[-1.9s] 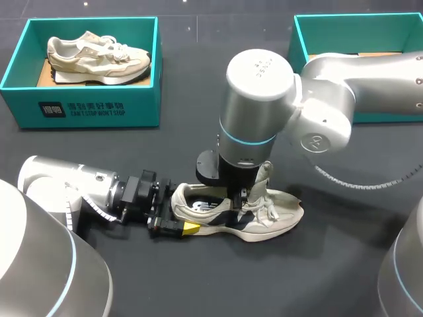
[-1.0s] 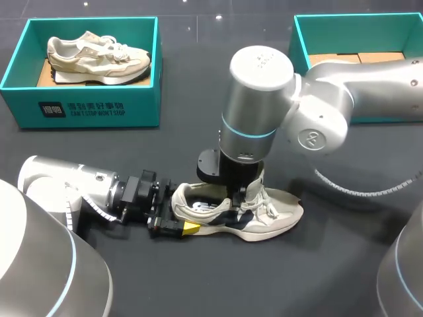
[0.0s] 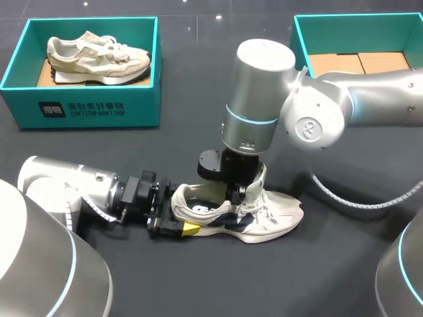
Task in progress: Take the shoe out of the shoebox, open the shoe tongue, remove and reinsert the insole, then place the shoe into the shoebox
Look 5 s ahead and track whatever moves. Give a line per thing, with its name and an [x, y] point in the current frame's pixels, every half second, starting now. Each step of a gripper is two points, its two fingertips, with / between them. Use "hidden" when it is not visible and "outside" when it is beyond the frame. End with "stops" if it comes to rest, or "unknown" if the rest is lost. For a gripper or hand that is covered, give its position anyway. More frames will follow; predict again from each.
black insole with white logo: [237, 216] [237, 217] [237, 215] [237, 214] [234, 210] [231, 205] [225, 202] [216, 199] stops
robot's right gripper: [227, 218]/[228, 215] [226, 219]/[226, 216] [230, 214]/[230, 213] [234, 208]/[234, 207] [236, 201]/[236, 200] [230, 195]/[230, 194] [219, 190]/[219, 189] [208, 189]/[208, 188] [210, 194]/[204, 182] [212, 194]/[202, 167] [206, 191]/[199, 166]

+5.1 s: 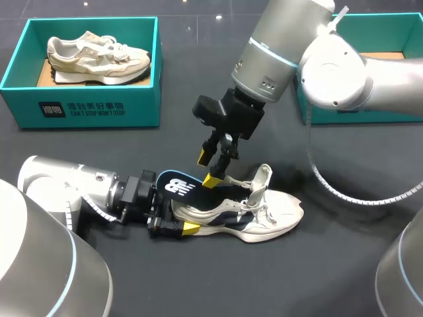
black insole with white logo: [213, 198] [213, 198] [213, 198] [213, 198] [213, 198] [213, 198] [210, 195] [201, 184] [187, 169] [172, 139] [173, 129]
robot's right gripper: [205, 187]/[201, 167] [199, 187]/[197, 175] [199, 191]/[197, 184] [199, 197]/[196, 190] [197, 199]/[194, 193] [194, 201]/[192, 198] [191, 199]/[190, 198] [177, 181]/[177, 180] [167, 172]/[167, 171] [142, 128]/[142, 127] [154, 130]/[154, 129]

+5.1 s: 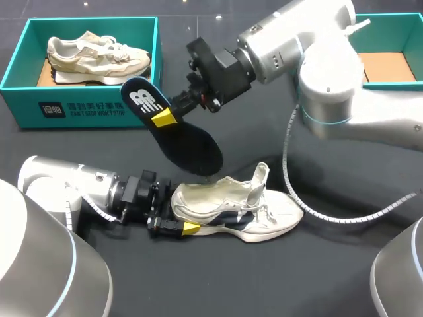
black insole with white logo: [174, 128] [208, 96] [231, 90] [269, 88] [287, 105] [294, 121] [294, 129] [288, 135] stops
robot's left gripper: [204, 200]/[200, 227] [204, 200]/[200, 227] [204, 200]/[200, 227] [204, 200]/[200, 227] [204, 200]/[200, 227] [204, 200]/[200, 227] [204, 200]/[200, 227] [204, 200]/[200, 227] [200, 198]/[196, 226] [191, 194]/[188, 224] [184, 194]/[178, 224]
robot's right gripper: [152, 121]/[152, 120] [189, 86]/[189, 85] [213, 76]/[212, 75] [257, 74]/[257, 73] [266, 81]/[266, 80] [277, 103]/[277, 102] [277, 112]/[277, 111] [272, 114]/[272, 113] stops

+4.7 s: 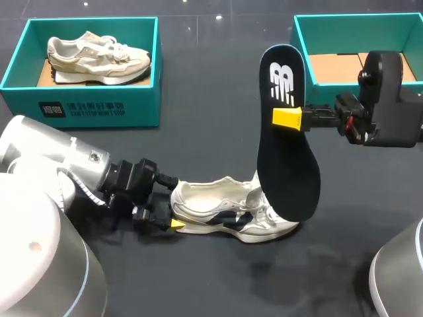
robot's left gripper: [187, 196]/[183, 226] [185, 194]/[179, 224] [183, 188]/[180, 217] [187, 186]/[184, 217] [188, 186]/[185, 217] [197, 176]/[194, 208] [211, 165]/[207, 196] [224, 168]/[222, 197] [226, 184]/[225, 198] [226, 195]/[226, 196] [227, 193]/[227, 194]

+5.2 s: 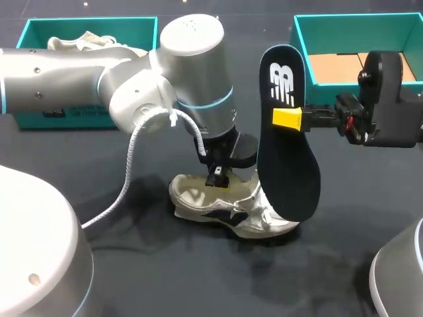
white sneaker with navy logo: [235, 205] [219, 201] [209, 196] [205, 201] [203, 210] [209, 212] [214, 213] [219, 215] stops
robot's left gripper: [226, 189]/[226, 190] [216, 181]/[215, 182] [209, 173]/[208, 173] [210, 177]/[209, 178] [213, 188]/[211, 189] [219, 195]/[218, 195] [223, 196]/[222, 197] [228, 198]/[227, 198] [233, 199]/[232, 199] [238, 198]/[228, 197] [257, 173]/[221, 177]

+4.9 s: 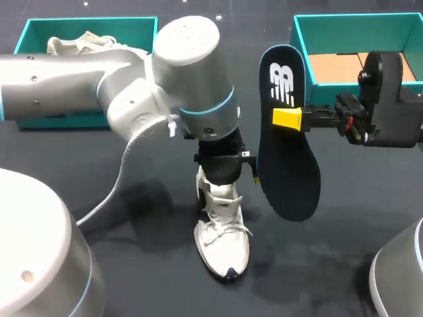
black insole with white logo: [288, 135] [288, 135] [288, 135] [289, 136] [290, 136] [299, 125] [293, 105] [283, 98] [274, 92] [262, 90] [252, 91]
robot's left gripper: [254, 180]/[222, 183] [247, 139]/[213, 152] [225, 123]/[198, 139] [221, 99]/[202, 121] [214, 79]/[207, 109] [205, 73]/[201, 104] [199, 73]/[196, 105] [198, 73]/[196, 105] [199, 73]/[196, 105] [215, 71]/[212, 103] [221, 72]/[217, 103]
robot's right gripper: [272, 114]/[272, 113] [272, 114]/[272, 113] [272, 114]/[272, 113] [272, 114]/[272, 113] [273, 114]/[273, 113] [286, 98]/[285, 98] [277, 79]/[276, 79] [271, 63]/[270, 64] [260, 61]/[260, 62] [247, 61]/[247, 63] [238, 63]/[238, 65]

